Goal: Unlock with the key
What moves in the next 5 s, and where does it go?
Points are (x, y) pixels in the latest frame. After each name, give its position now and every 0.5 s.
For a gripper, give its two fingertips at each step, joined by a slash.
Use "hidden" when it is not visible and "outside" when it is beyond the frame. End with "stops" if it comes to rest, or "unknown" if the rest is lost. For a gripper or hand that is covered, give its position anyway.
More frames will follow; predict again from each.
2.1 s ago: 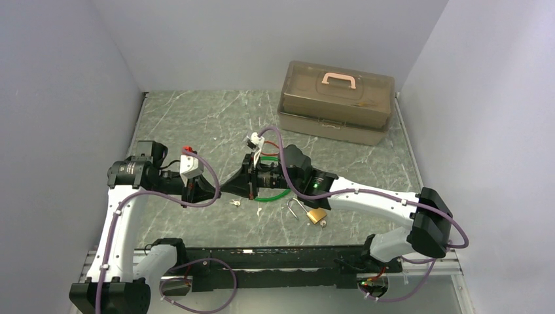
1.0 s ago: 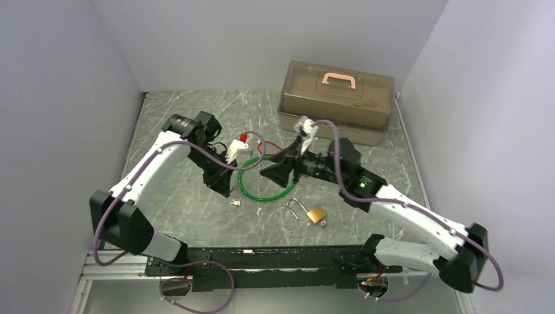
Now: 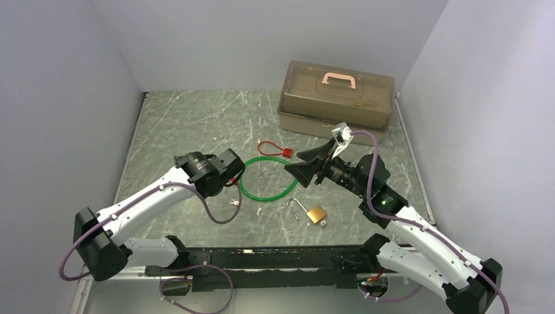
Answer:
robot's left gripper: (176, 159)/(176, 159) (187, 146)/(187, 146) (208, 185)/(208, 185) (225, 222)/(225, 222) (228, 221)/(228, 221) (230, 220)/(230, 220) (231, 219)/(231, 219) (229, 216)/(229, 216) stops
robot's right gripper: (285, 165)/(297, 154) (282, 161)/(293, 150) (274, 159)/(284, 147) (260, 182)/(263, 167) (250, 212)/(250, 197) (240, 210)/(241, 200) (239, 209)/(239, 206) (238, 207)/(238, 207) (245, 204)/(245, 204) (244, 210)/(244, 207) (242, 208)/(243, 203)

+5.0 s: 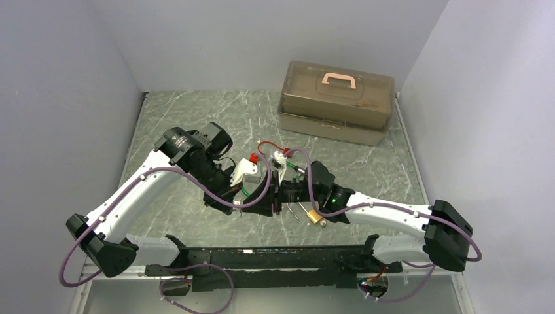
green cable lock: (268, 179) (268, 179) (268, 179) (268, 179) (268, 179) (268, 179) (268, 179) (266, 176) (259, 154) (202, 180) (201, 178)
small silver key: hidden hidden hidden (294, 169) (313, 161) (335, 152) (336, 150) (335, 148) (332, 145) (283, 139) (265, 146)
robot's left gripper: (231, 214)/(231, 214) (229, 213)/(229, 213) (234, 207)/(234, 208) (235, 175)/(238, 194) (269, 152)/(268, 173) (299, 155)/(290, 174) (294, 168)/(289, 174) (291, 168)/(290, 169) (272, 127)/(271, 130) (203, 159)/(203, 162) (199, 162)/(200, 164)
robot's right gripper: (242, 208)/(243, 203) (241, 210)/(241, 209) (253, 199)/(253, 199) (278, 183)/(278, 182) (325, 161)/(325, 161) (338, 155)/(339, 155) (338, 153)/(339, 153) (338, 153)/(338, 153) (335, 149)/(336, 149) (289, 140)/(290, 140) (256, 153)/(256, 153)

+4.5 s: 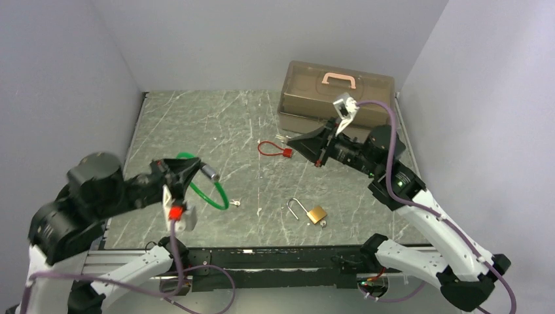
small silver key: (283, 139) (265, 146) (247, 154) (231, 159) (228, 157) (227, 158) (227, 157) (227, 158) (226, 160) stops
robot's right gripper: (289, 140)/(289, 140) (255, 153)/(256, 153) (248, 158)/(248, 158) (237, 159)/(237, 158) (234, 158)/(234, 158) (233, 157)/(234, 157) (234, 157)/(234, 157) (234, 158)/(234, 158) (233, 160)/(233, 160) (232, 161)/(233, 161) (227, 162)/(228, 162)

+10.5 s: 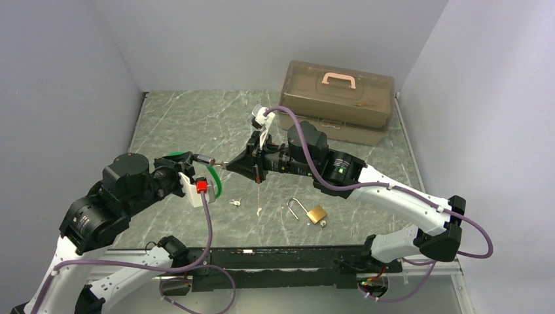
green cable lock: (193, 176) (192, 177) (191, 177) (191, 177) (189, 177) (187, 177) (186, 177) (183, 176) stops
small silver key: (221, 165) (220, 162) (219, 163) (218, 163) (217, 162) (217, 162) (215, 161) (213, 160) (210, 161) stops
robot's left gripper: (193, 155)/(193, 157) (192, 155)/(192, 158) (191, 156)/(191, 159) (191, 156)/(191, 159) (191, 157)/(192, 159) (190, 156)/(190, 158) (187, 154)/(187, 156) (186, 154)/(186, 156) (182, 154)/(182, 156) (180, 155)/(180, 158) (186, 154)/(186, 156)
robot's right gripper: (227, 166)/(227, 165) (225, 163)/(225, 163) (224, 163)/(225, 163) (225, 164)/(225, 163) (226, 165)/(226, 164) (223, 164)/(223, 164) (221, 162)/(221, 162) (219, 162)/(219, 162) (215, 163)/(215, 162) (209, 168)/(209, 168) (214, 168)/(214, 168)

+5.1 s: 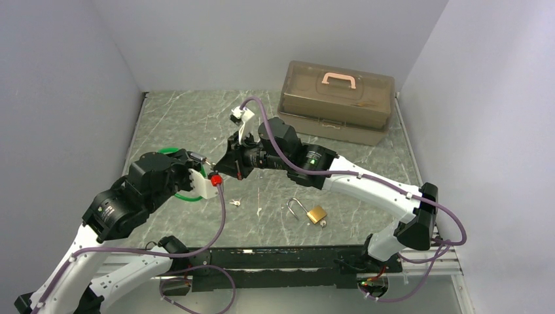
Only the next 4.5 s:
green cable lock: (180, 174) (182, 173) (183, 173) (189, 186) (183, 214) (183, 221) stops
small silver key: (211, 165) (211, 164) (211, 161) (227, 157) (237, 163) (249, 170) (238, 182) (231, 182) (226, 182) (226, 183)
robot's left gripper: (186, 152)/(186, 154) (186, 152)/(186, 154) (184, 155)/(185, 157) (183, 168)/(183, 170) (201, 190)/(200, 192) (197, 180)/(199, 205) (217, 148)/(218, 180) (224, 173)/(222, 189) (223, 183)/(223, 184) (221, 183)/(221, 183)
robot's right gripper: (214, 168)/(214, 168) (215, 167)/(215, 167) (212, 165)/(212, 165) (236, 161)/(236, 161) (243, 168)/(243, 168) (255, 173)/(255, 173) (244, 184)/(244, 184) (236, 185)/(236, 184) (230, 183)/(230, 183) (233, 186)/(237, 169)

